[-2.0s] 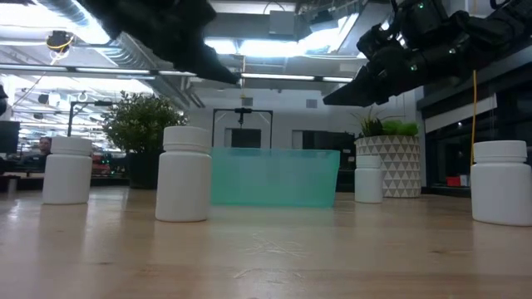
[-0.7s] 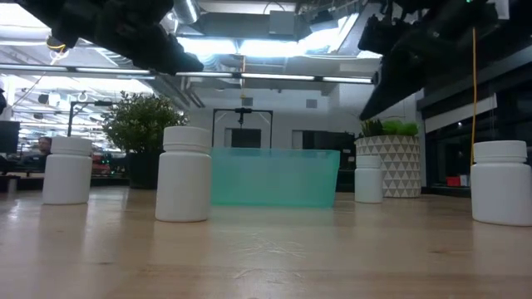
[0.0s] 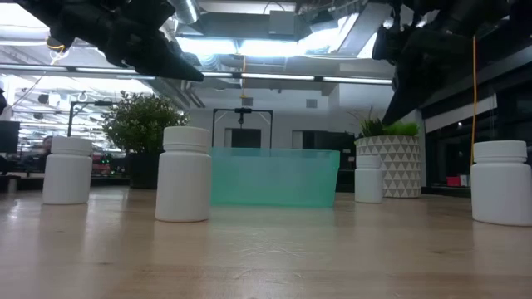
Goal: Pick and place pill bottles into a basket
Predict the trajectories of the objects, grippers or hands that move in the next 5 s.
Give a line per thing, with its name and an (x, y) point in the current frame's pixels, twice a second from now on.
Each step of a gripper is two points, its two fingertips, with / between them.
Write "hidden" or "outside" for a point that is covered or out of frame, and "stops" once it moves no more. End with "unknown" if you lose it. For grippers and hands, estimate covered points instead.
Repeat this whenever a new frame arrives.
white pill bottle: (368, 179) (368, 179) (368, 179) (368, 179) (368, 179) (368, 179) (365, 179) (365, 179) (351, 162) (337, 146) (324, 134)
robot's left gripper: (202, 78)/(202, 78) (202, 78)/(202, 78) (199, 83)/(199, 83) (199, 84)/(199, 84) (197, 87)/(197, 87) stops
robot's right gripper: (383, 125)/(383, 125) (387, 129)/(387, 135) (377, 153)/(382, 156) (369, 152)/(374, 157) (369, 152)/(374, 158) (365, 161)/(371, 165) (351, 169)/(358, 170) (349, 166)/(355, 166) (350, 166)/(353, 166) (328, 136)/(330, 135) (315, 112)/(317, 112)

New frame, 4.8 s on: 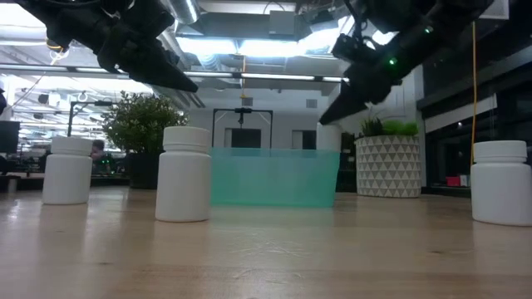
white pill bottle: (328, 135) (317, 133) (305, 130) (293, 128) (290, 149) (291, 174) stops
robot's right gripper: (319, 120)/(321, 119) (305, 108)/(307, 108) (299, 102)/(299, 105) (287, 111)/(287, 113) (281, 138)/(281, 138) (283, 155)/(284, 153) (284, 156)/(284, 154) (282, 162)/(283, 160) (284, 165)/(285, 162) (279, 156)/(280, 154) (274, 120)/(273, 119)

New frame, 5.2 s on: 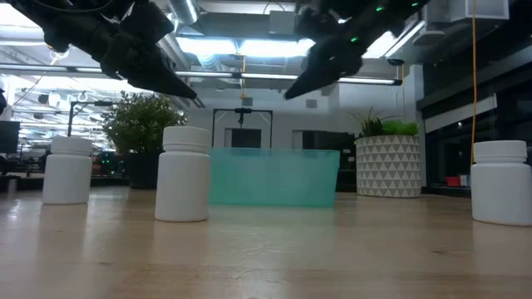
robot's left gripper: (195, 95)/(195, 95) (198, 76)/(186, 71) (190, 63)/(172, 51) (137, 64)/(110, 52) (86, 89)/(58, 77) (82, 115)/(60, 105) (82, 135)/(60, 131) (84, 153)/(66, 154) (91, 151)/(70, 150) (88, 151)/(71, 151) (79, 151)/(63, 150)
robot's right gripper: (288, 95)/(287, 95) (305, 101)/(305, 101) (297, 79)/(297, 79) (296, 75)/(296, 75) (295, 69)/(295, 69) (297, 66)/(297, 66) (295, 58)/(295, 59) stops

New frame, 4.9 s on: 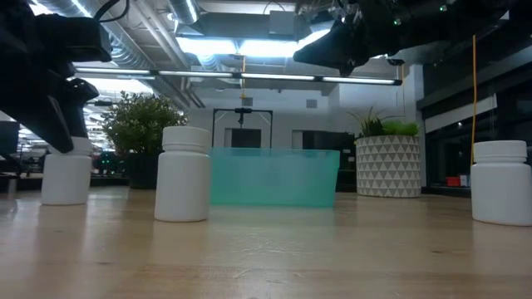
white pill bottle: (67, 171) (54, 136) (81, 97) (119, 88) (184, 93) (218, 118) (243, 147) (253, 169) (253, 176) stops
robot's left gripper: (84, 152)/(69, 151) (74, 120)/(58, 114) (97, 85)/(82, 76) (126, 78)/(116, 71) (190, 79)/(186, 74) (230, 104)/(229, 101) (248, 130)/(248, 130) (255, 159)/(256, 160) (253, 161)/(254, 163) (257, 129)/(256, 130) (226, 43)/(225, 41)
robot's right gripper: (294, 55)/(294, 55) (294, 56)/(294, 56) (294, 56)/(294, 56) (294, 55)/(294, 55) (294, 54)/(294, 54) (294, 53)/(294, 53) (291, 66)/(291, 66) (290, 72)/(290, 73) (290, 74)/(290, 74) (290, 75)/(290, 75) (294, 65)/(294, 66)

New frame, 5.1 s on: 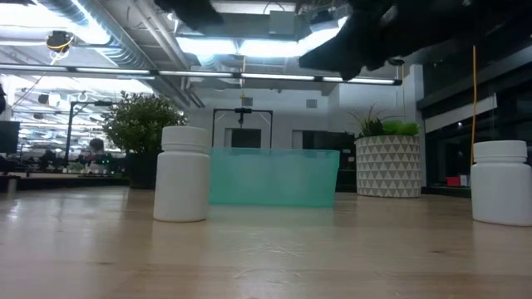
white pill bottle: (501, 183) (501, 183) (501, 183) (501, 183) (501, 183) (501, 183) (501, 183) (501, 183) (496, 183) (491, 183) (489, 183)
robot's left gripper: (219, 22)/(219, 21) outside (164, 30)/(164, 30) (161, 27)/(161, 27) stops
robot's right gripper: (299, 61)/(299, 62) (360, 40)/(360, 41) (440, 45)/(439, 45) outside outside outside outside outside/(516, 168) (504, 163)/(492, 164) (487, 161)/(478, 162) (472, 160)/(466, 161)

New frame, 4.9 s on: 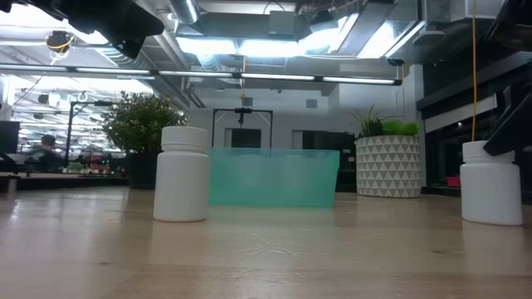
white pill bottle: (490, 183) (485, 183) (481, 182) (469, 162) (427, 92) (357, 76) (334, 94) (315, 113) (309, 132) (303, 152) (301, 167)
robot's left gripper: (161, 28)/(160, 27) (161, 28)/(160, 27) (160, 31)/(159, 31) (159, 33)/(159, 33) (160, 34)/(160, 34) (160, 33)/(160, 33) (160, 33)/(160, 33) (170, 36)/(170, 36) (180, 50)/(180, 49) (189, 64)/(189, 64) (191, 88)/(191, 88)
robot's right gripper: (479, 159)/(471, 161) (476, 167)/(468, 167) (471, 165)/(466, 165) (461, 145)/(456, 146) (427, 74)/(422, 82) (360, 55)/(354, 64) (321, 63)/(318, 70) (311, 99)/(310, 102) (304, 108)/(305, 110) (300, 134)/(301, 134) (294, 154)/(295, 153)

